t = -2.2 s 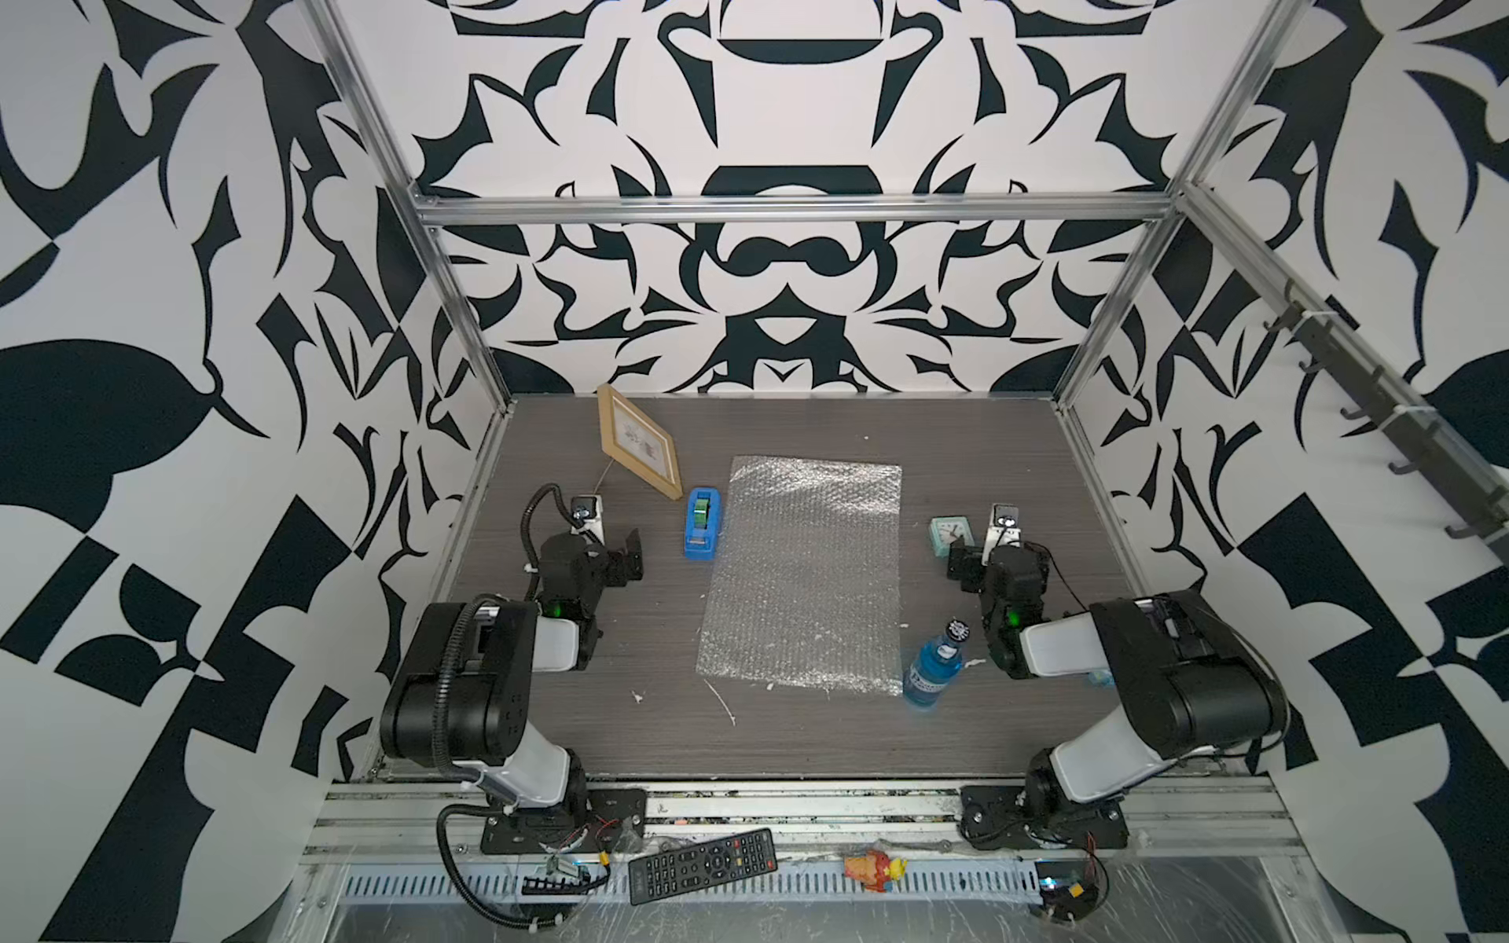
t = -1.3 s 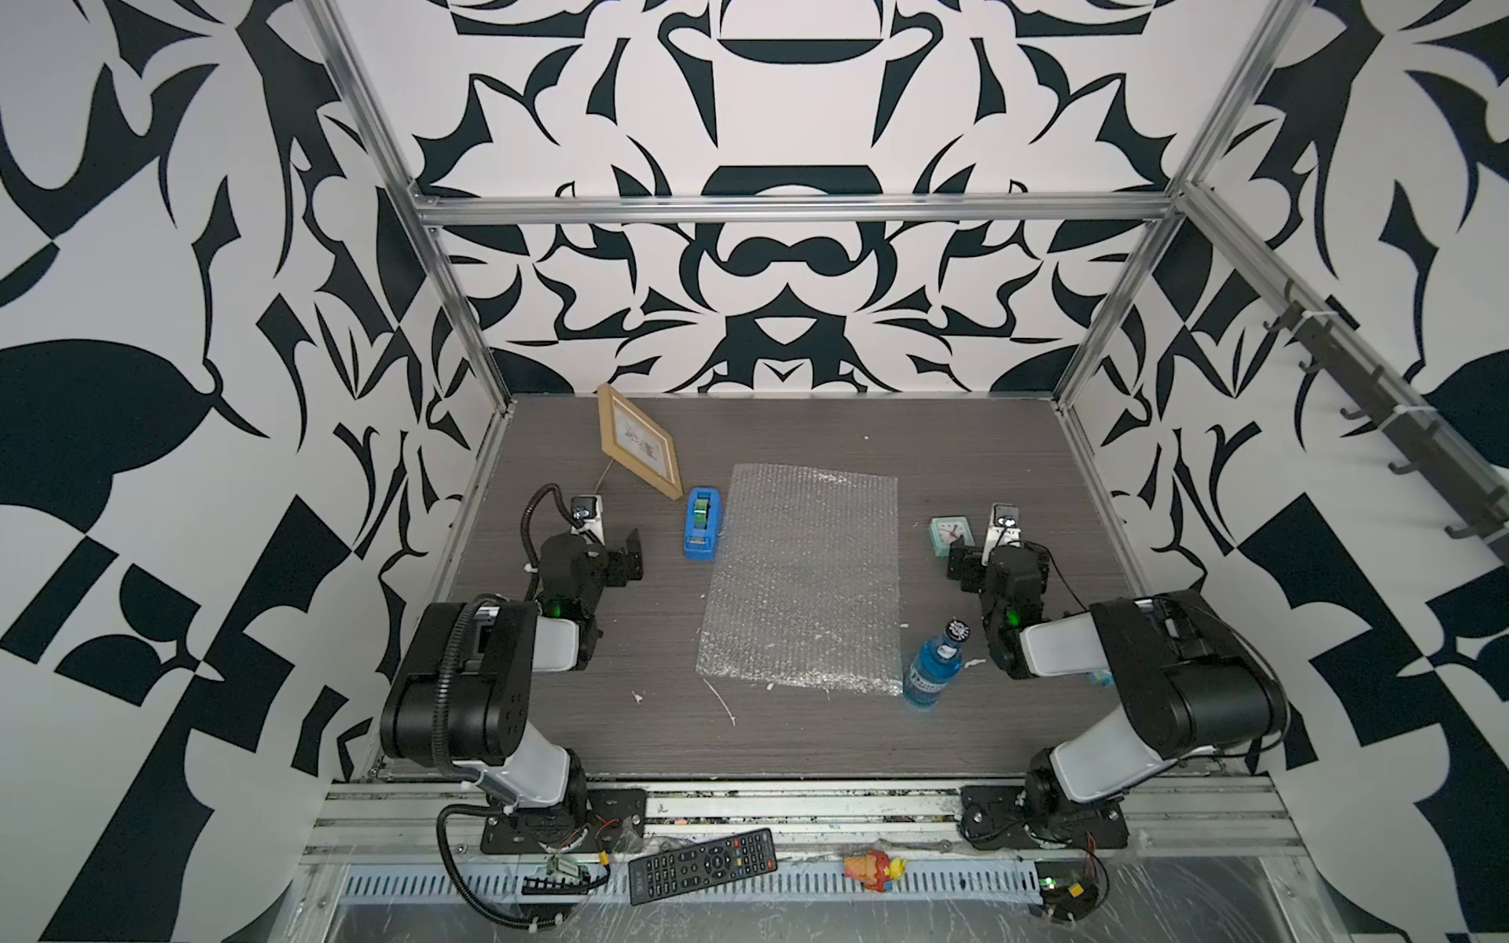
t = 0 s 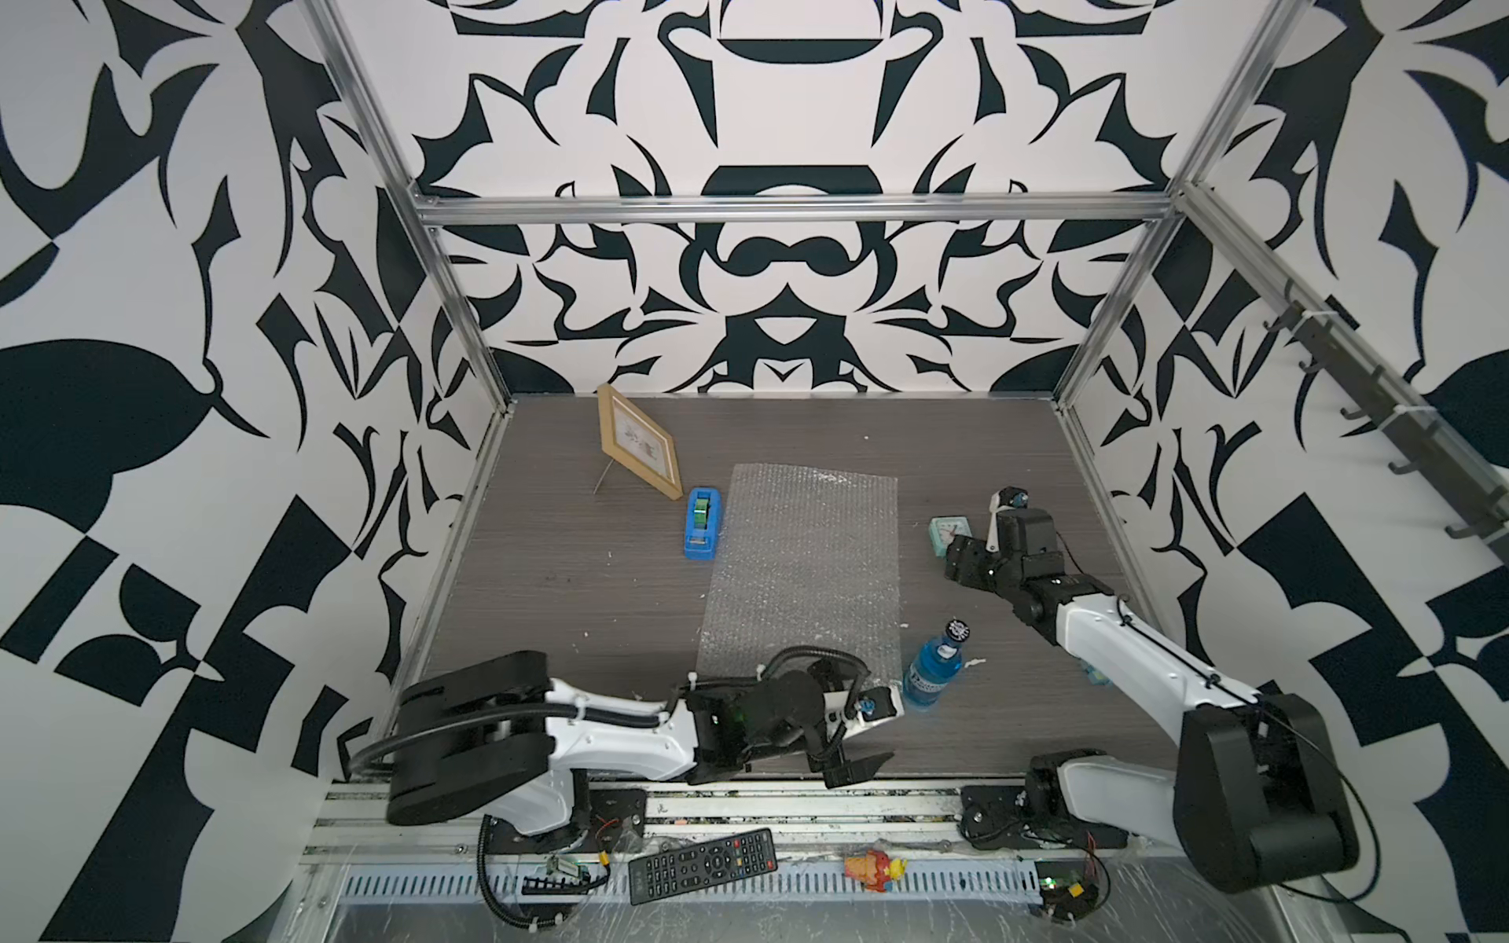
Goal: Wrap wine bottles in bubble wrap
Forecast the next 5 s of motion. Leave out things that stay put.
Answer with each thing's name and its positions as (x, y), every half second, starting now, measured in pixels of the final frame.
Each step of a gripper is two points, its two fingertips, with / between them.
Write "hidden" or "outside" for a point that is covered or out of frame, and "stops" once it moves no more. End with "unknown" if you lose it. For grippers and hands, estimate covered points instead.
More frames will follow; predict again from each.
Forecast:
blue glass bottle: (936, 667) (936, 667) (935, 665) (940, 658) (890, 581) (838, 599) (811, 637) (811, 637) (807, 634) stops
robot's left gripper: (868, 672)/(890, 748) (919, 635)/(957, 702) (935, 635)/(958, 674) (942, 643)/(961, 678) (888, 534)/(906, 572) (827, 618)/(829, 657) (819, 618)/(815, 653) (818, 620)/(814, 654) (811, 606)/(807, 640) (802, 617)/(799, 650) (805, 611)/(800, 661)
robot's right gripper: (947, 547)/(991, 558) (924, 562)/(961, 574) (913, 579)/(947, 591) (925, 564)/(962, 574) (915, 562)/(952, 572) (891, 568)/(925, 578) (884, 556)/(915, 565) (897, 547)/(929, 556) (900, 558)/(933, 567) stops

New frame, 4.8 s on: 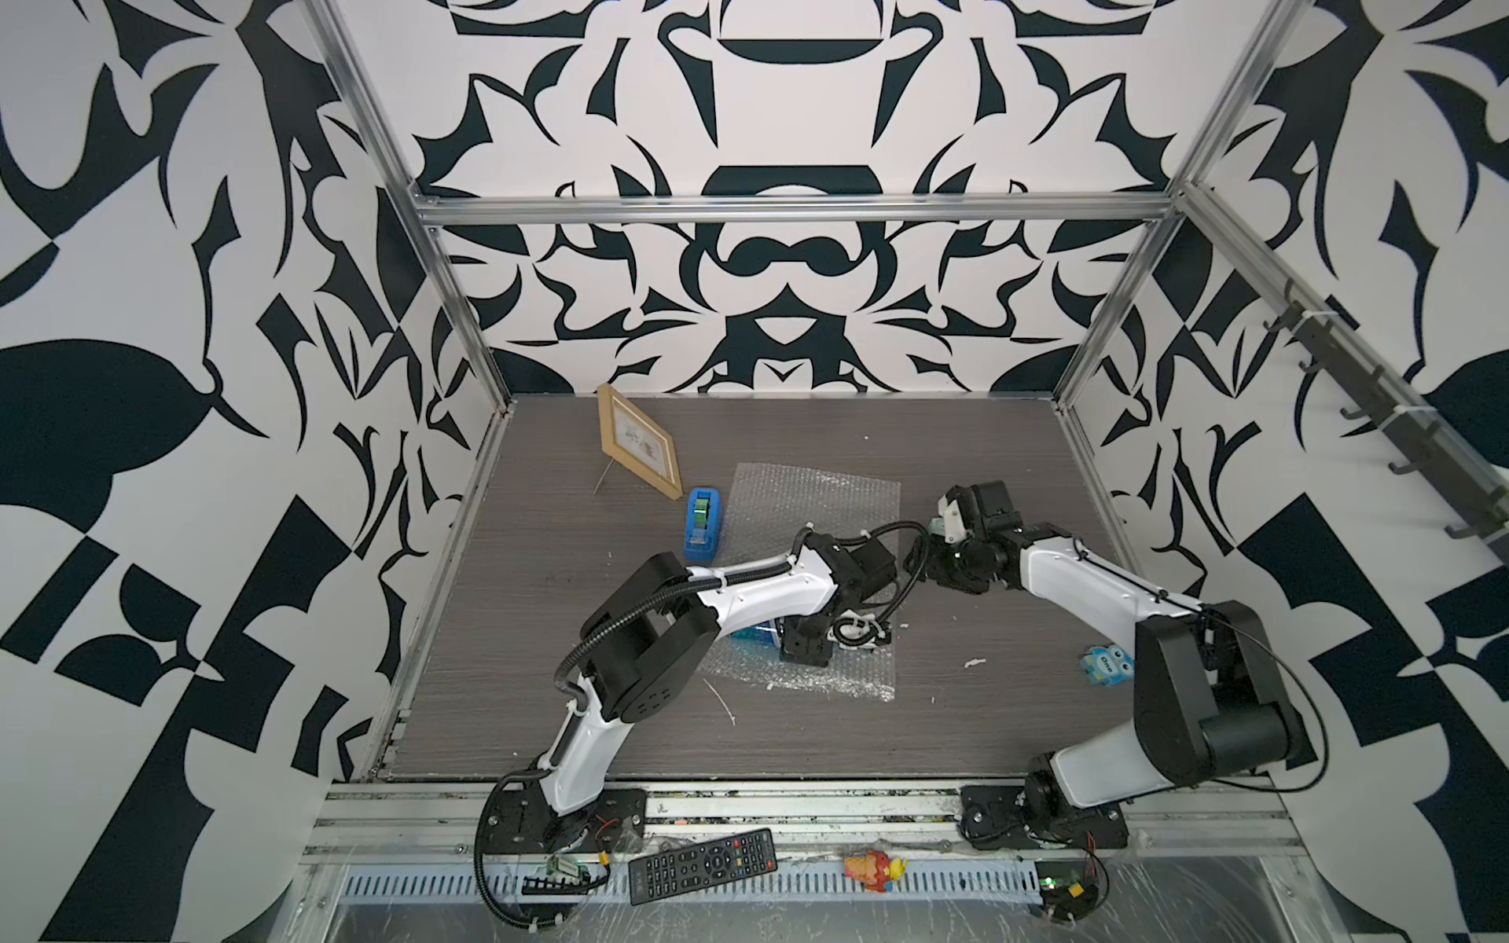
robot's left gripper: (802, 616)/(798, 658) (801, 597)/(798, 650) (757, 671)/(754, 696) (779, 664)/(779, 671) (791, 677)/(791, 679) (793, 657)/(793, 658) (792, 641)/(792, 643) (791, 632)/(791, 633) (789, 623)/(789, 624) (789, 609)/(790, 623) (778, 593)/(782, 612)
robot's right gripper: (902, 562)/(935, 571) (881, 558)/(913, 565) (783, 586)/(805, 585) (775, 596)/(793, 593) (775, 613)/(787, 610) (781, 613)/(790, 610) (800, 582)/(822, 575) (866, 616)/(897, 603) (857, 621)/(879, 611) (826, 644)/(840, 638) (807, 605)/(819, 602)

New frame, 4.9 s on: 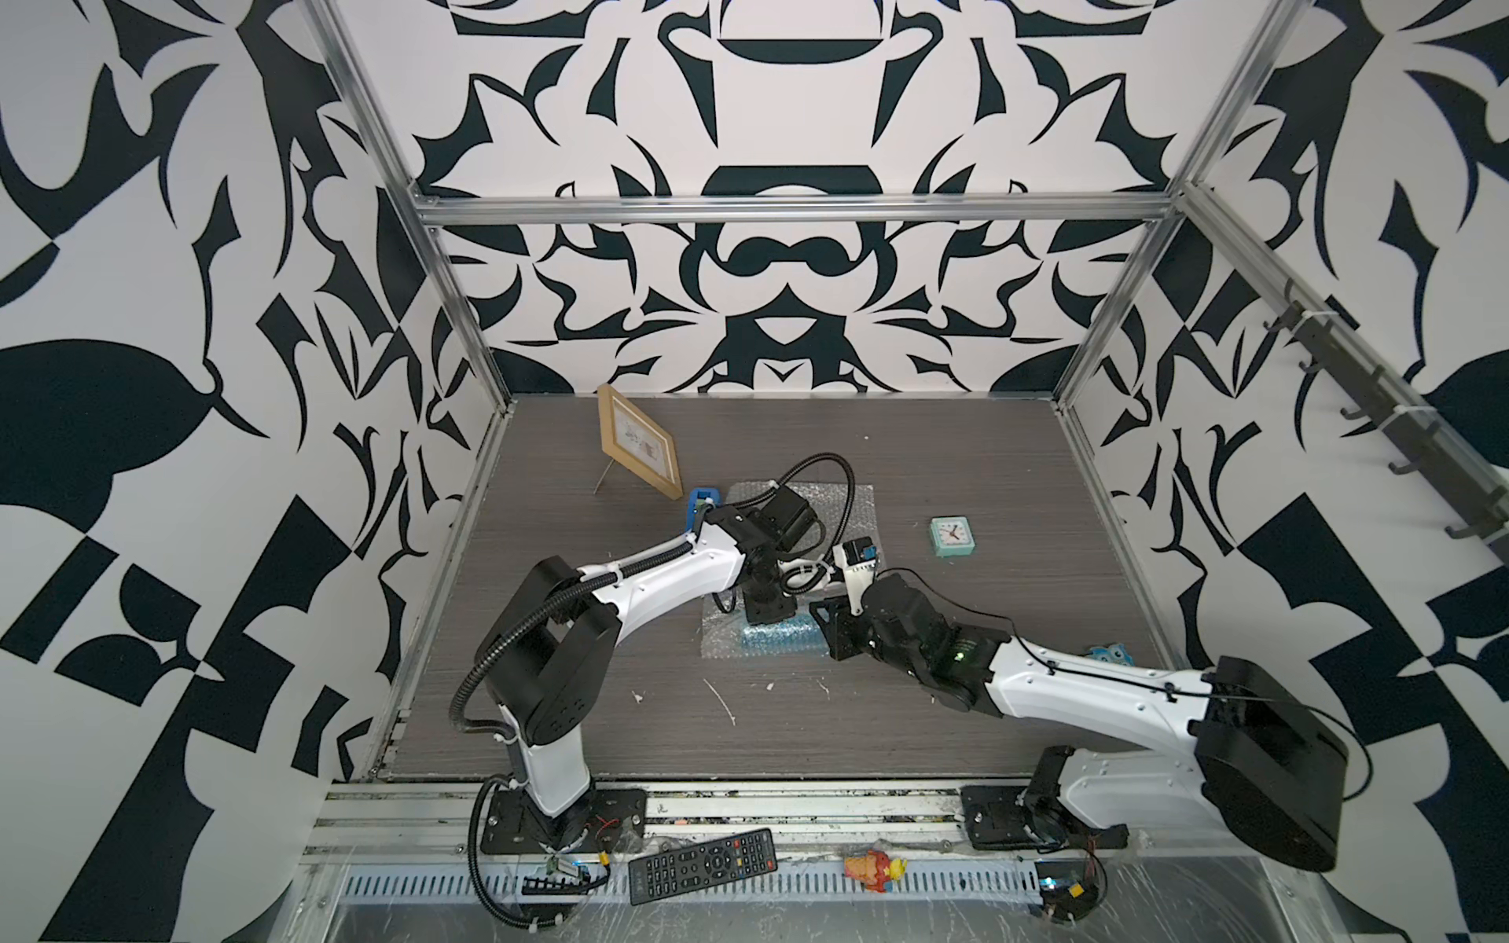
bubble wrap sheet: (792, 573) (790, 573) (790, 573) (790, 573) (790, 573) (793, 573) (797, 573) (799, 576) (800, 579) (803, 590) (806, 603)
robot's left gripper: (781, 596)/(784, 614) (776, 589)/(782, 613) (787, 591)/(794, 615) (782, 585)/(790, 607) (774, 592)/(779, 619) (782, 595)/(789, 624) (788, 573)/(803, 615) (787, 605)/(794, 628) (795, 630)/(800, 650) (789, 665)/(791, 673) (783, 672)/(788, 696)
robot's right gripper: (809, 609)/(821, 606) (802, 601)/(819, 596) (821, 626)/(842, 620) (810, 621)/(830, 617) (818, 620)/(837, 616) (802, 598)/(821, 593) (850, 558)/(869, 555) (837, 548)/(854, 548) (797, 582)/(811, 579) (812, 621)/(825, 617) (808, 605)/(822, 600)

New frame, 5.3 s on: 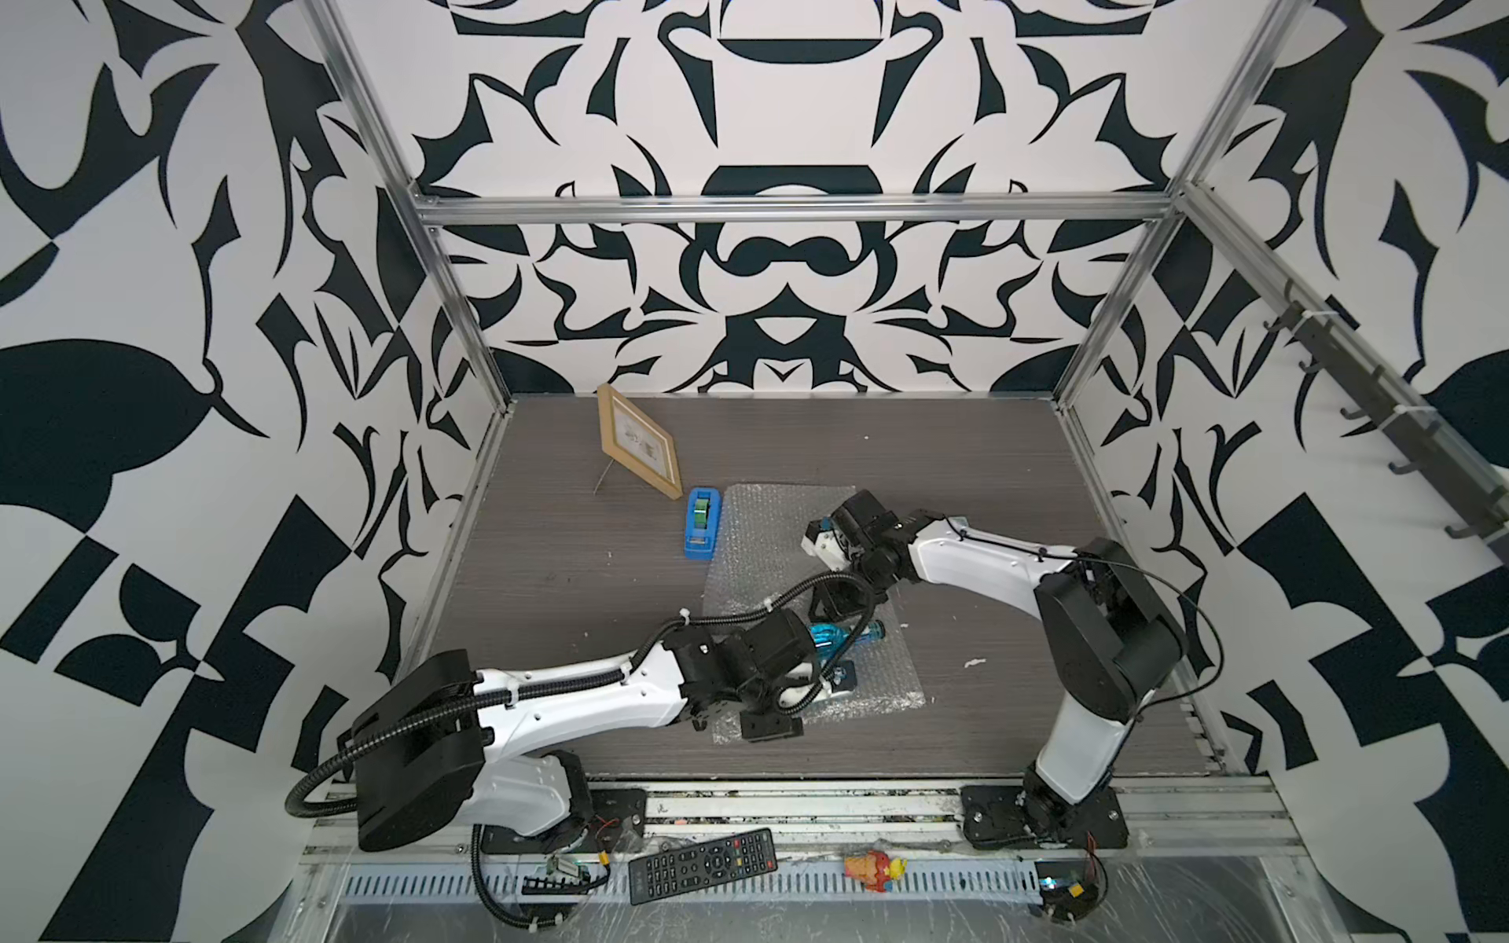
robot's left gripper: (792, 679)/(798, 725) (793, 690)/(796, 736) (787, 703)/(787, 706) (780, 703)/(779, 705) (784, 661)/(784, 662) (787, 642)/(787, 644) (790, 616)/(791, 629) (789, 612)/(791, 626) (788, 613)/(791, 627) (787, 616)/(791, 630) (778, 604)/(787, 633)
robot's right gripper: (807, 617)/(820, 613) (813, 622)/(826, 617) (832, 641)/(846, 637) (810, 625)/(824, 621) (802, 627)/(813, 624) (804, 616)/(813, 614) (810, 594)/(824, 591) (870, 605)/(883, 604) (859, 619)/(870, 617) (823, 641)/(832, 640) (806, 617)/(814, 615)

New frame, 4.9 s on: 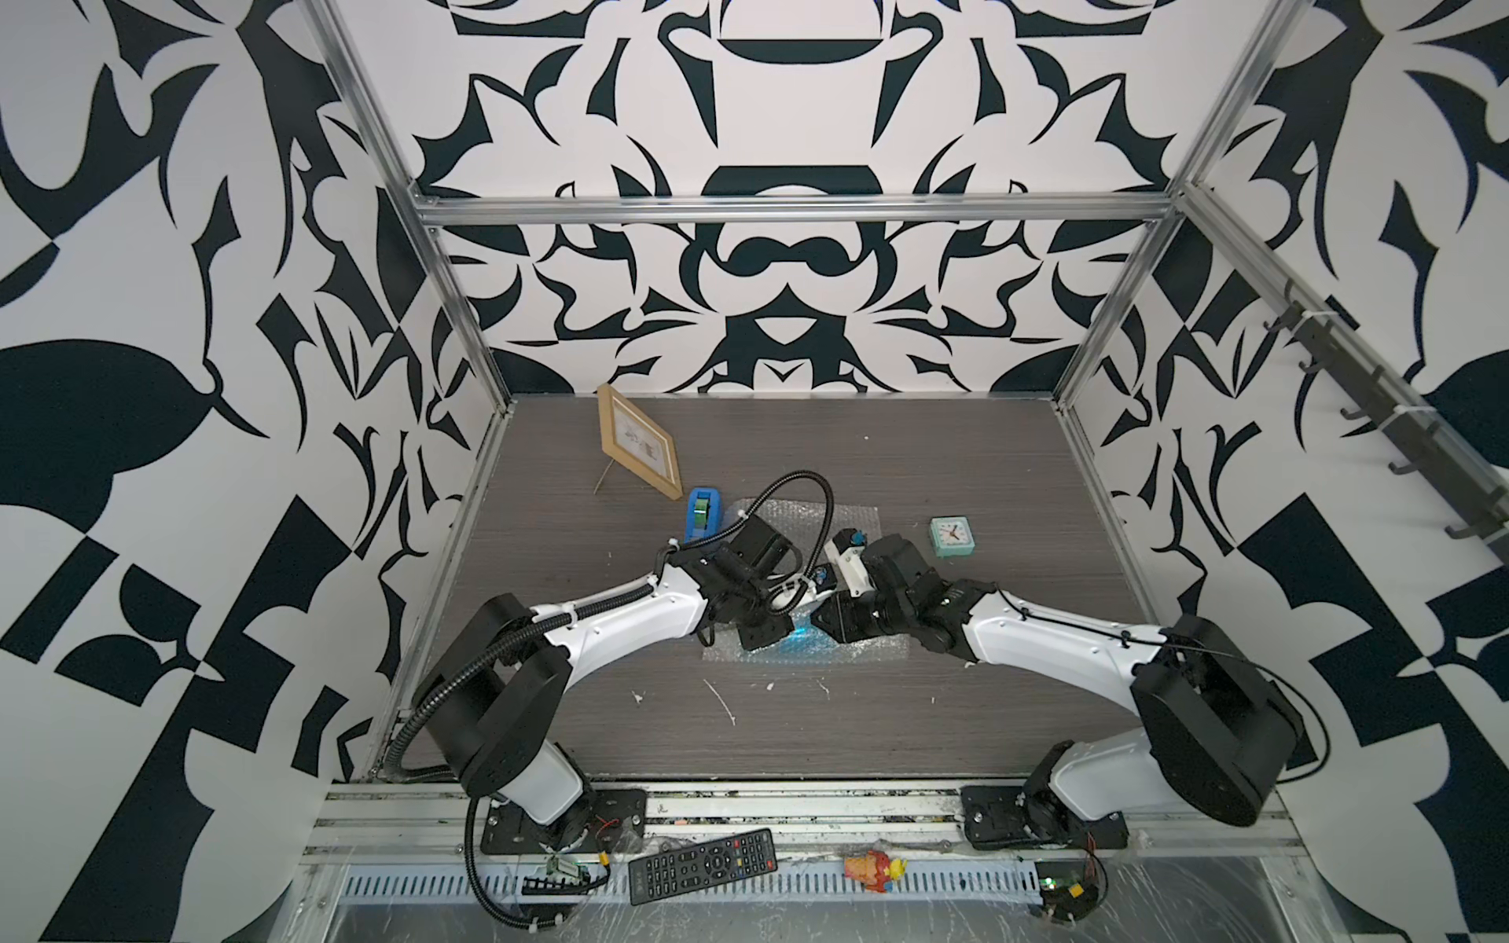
blue glass bottle: (799, 632) (797, 632) (805, 635) (816, 641) (827, 648) (832, 649) (830, 651) (831, 651) (820, 648) (795, 644) (792, 644)
robot's left gripper: (781, 607)/(789, 633) (767, 582)/(778, 618) (785, 619)/(786, 665) (804, 605)/(801, 656) (811, 609)/(808, 657) (791, 586)/(788, 637) (789, 601)/(779, 651) (786, 617)/(779, 650) (776, 640)/(773, 671) stops
robot's right gripper: (809, 620)/(818, 618) (802, 614)/(811, 612) (808, 613)/(818, 611) (810, 612)/(822, 610) (816, 611)/(833, 607) (809, 615)/(823, 611) (808, 613)/(821, 609) (818, 613)/(836, 607) (865, 593)/(891, 575) (831, 671)/(846, 631) (802, 670)/(807, 627)

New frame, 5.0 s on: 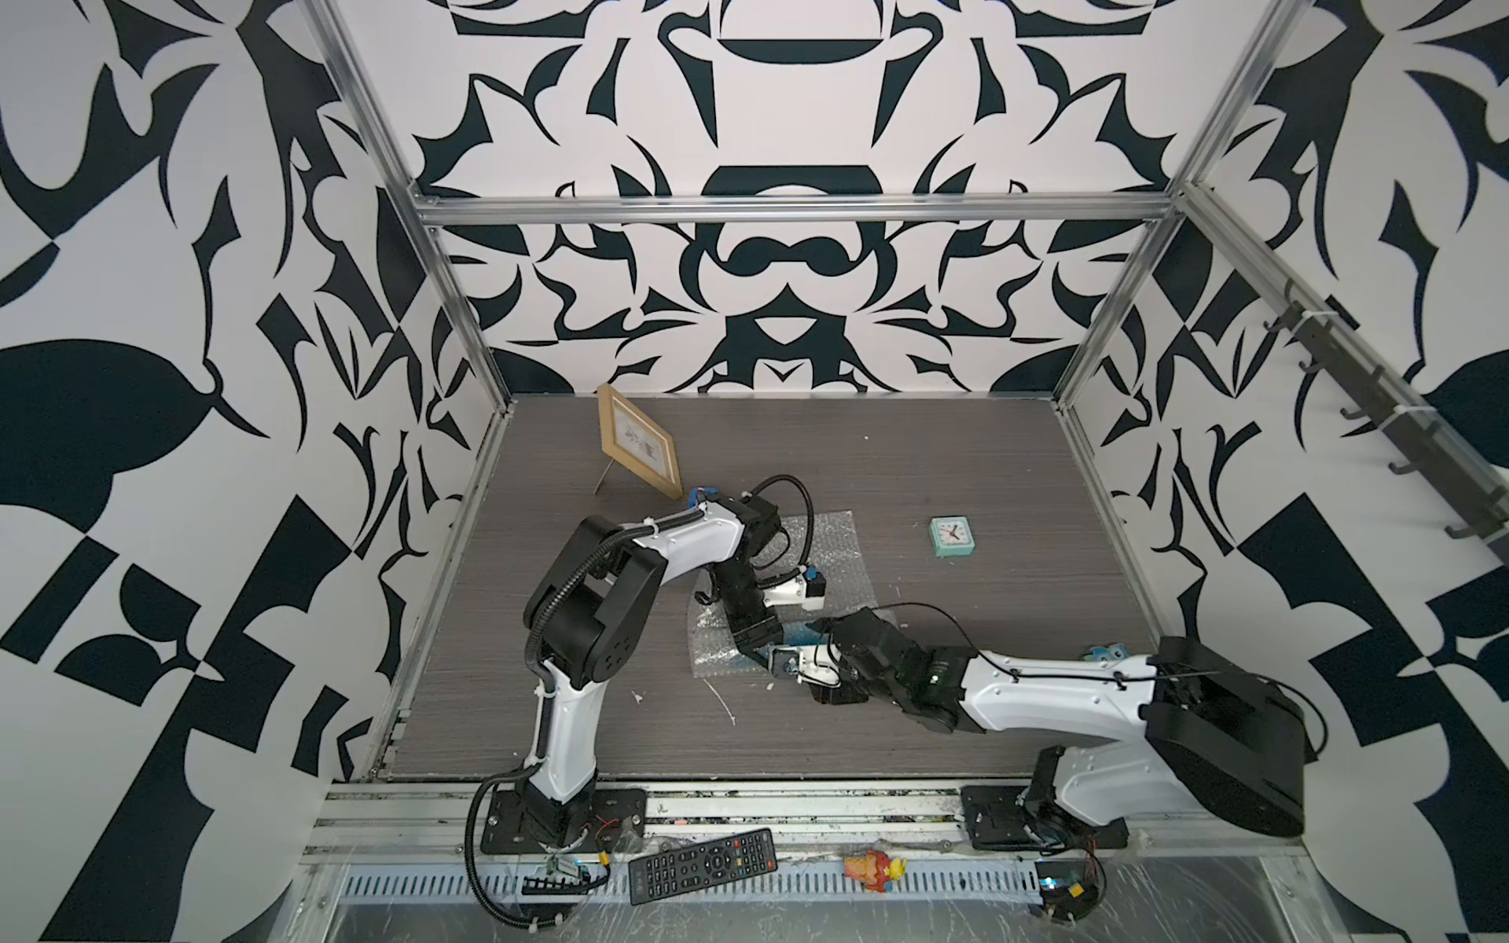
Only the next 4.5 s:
blue glass bottle: (792, 644) (790, 644) (792, 651) (800, 660) (806, 664) (814, 659) (817, 659) (819, 662) (820, 664) (792, 643)
bubble wrap sheet: (783, 594) (780, 594) (785, 606) (803, 618) (814, 622) (819, 620) (819, 622) (817, 624) (816, 627) (786, 615)
robot's left gripper: (767, 647)/(774, 669) (764, 649)/(771, 668) (768, 647)/(776, 672) (761, 617)/(770, 647) (719, 567)/(734, 607) (767, 640)/(764, 693) (791, 621)/(783, 673) (797, 633)/(788, 668) (789, 638)/(783, 675) (775, 630)/(778, 661)
robot's right gripper: (802, 670)/(807, 627) (790, 665)/(790, 628) (799, 671)/(801, 637) (807, 686)/(812, 651) (803, 678)/(809, 649) (793, 667)/(801, 651) (793, 668)/(801, 652) (797, 669)/(811, 636) (811, 641)/(830, 606) (853, 649)/(879, 607)

